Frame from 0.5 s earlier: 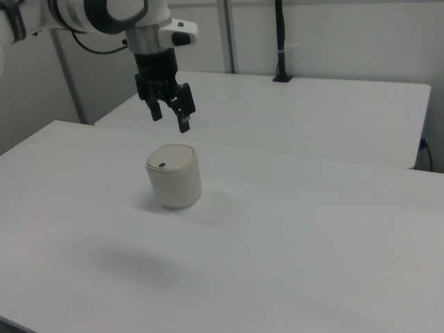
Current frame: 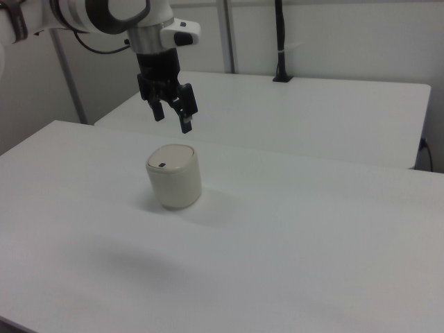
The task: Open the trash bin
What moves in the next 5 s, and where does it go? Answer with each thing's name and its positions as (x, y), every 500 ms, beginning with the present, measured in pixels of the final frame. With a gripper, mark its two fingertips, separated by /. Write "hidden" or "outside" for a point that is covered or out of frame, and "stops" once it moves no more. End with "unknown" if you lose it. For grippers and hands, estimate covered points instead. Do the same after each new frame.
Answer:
cream trash bin lid: (171, 157) (171, 157) (171, 157) (171, 157) (171, 157) (171, 157) (171, 157) (171, 157) (171, 157) (173, 148) (175, 135)
gripper: (188, 131)/(162, 120) (185, 130)/(159, 119) (180, 130)/(155, 118) (176, 132)/(151, 121) (171, 135)/(155, 126) (175, 127)/(173, 125) (170, 141)/(169, 141) (168, 154)/(168, 154) (167, 161)/(166, 160) (167, 162)/(166, 162) (164, 146)/(161, 145)

